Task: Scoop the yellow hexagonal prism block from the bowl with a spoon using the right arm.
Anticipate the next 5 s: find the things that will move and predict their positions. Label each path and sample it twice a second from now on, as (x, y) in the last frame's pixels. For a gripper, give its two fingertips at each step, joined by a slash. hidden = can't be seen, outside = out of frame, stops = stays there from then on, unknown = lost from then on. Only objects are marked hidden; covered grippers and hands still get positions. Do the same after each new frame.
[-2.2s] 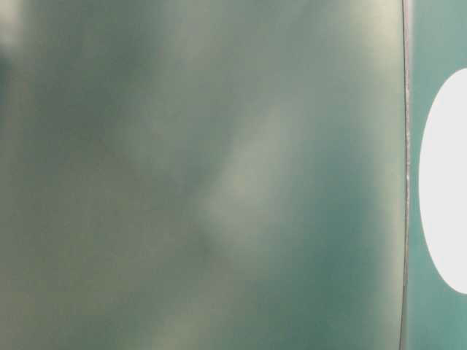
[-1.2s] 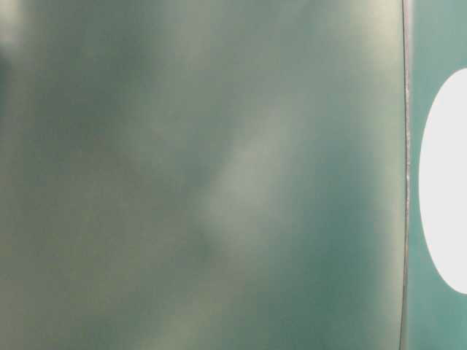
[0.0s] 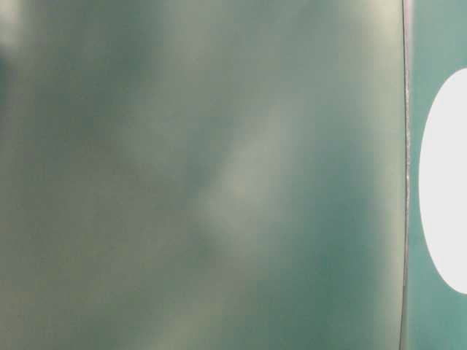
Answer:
red plastic spoon: hidden (457, 26) (450, 23) (442, 21) (417, 26) (369, 42) (331, 60) (380, 95) (417, 113) (423, 107) (428, 99)
robot's right gripper: outside outside outside outside outside outside outside/(296, 15) (342, 50)/(337, 60) (380, 85)/(371, 91) (400, 77)/(390, 83) (413, 70)/(403, 77)

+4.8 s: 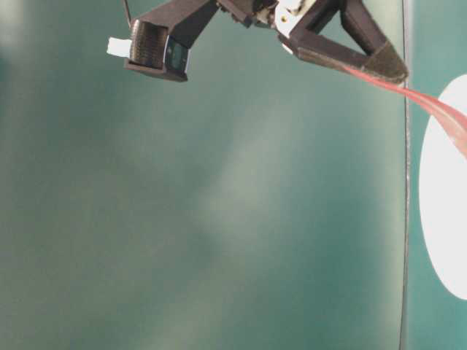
red plastic spoon: (426, 103) (430, 94) (436, 89) (432, 107) (432, 123) (432, 137) (430, 151) (431, 160) (432, 170) (433, 180) (424, 187)
robot's right gripper: (405, 72)/(395, 78) (429, 70)/(417, 77) (444, 68)/(430, 74) (456, 84)/(440, 88) (451, 113)/(436, 114) (443, 131)/(428, 129) (446, 146)/(430, 141) (437, 160)/(423, 154) (421, 176)/(409, 169) (414, 182)/(403, 173) (397, 166)/(389, 157)

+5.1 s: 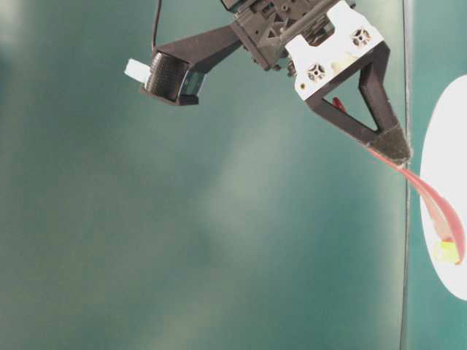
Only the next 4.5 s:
red plastic spoon: (422, 189) (387, 176) (351, 163) (316, 150) (305, 138) (300, 133) (299, 133) (301, 133) stops
yellow hexagonal block: (447, 252) (404, 236) (361, 219) (318, 202) (303, 191) (297, 185) stops
robot's right gripper: (395, 165)/(387, 157) (367, 165)/(362, 156) (317, 136)/(319, 131) (295, 109)/(299, 108) (283, 92)/(288, 95) (276, 85)/(282, 89) (276, 85)/(282, 89) (277, 85)/(282, 89) (276, 85)/(282, 89) (282, 83)/(288, 88)

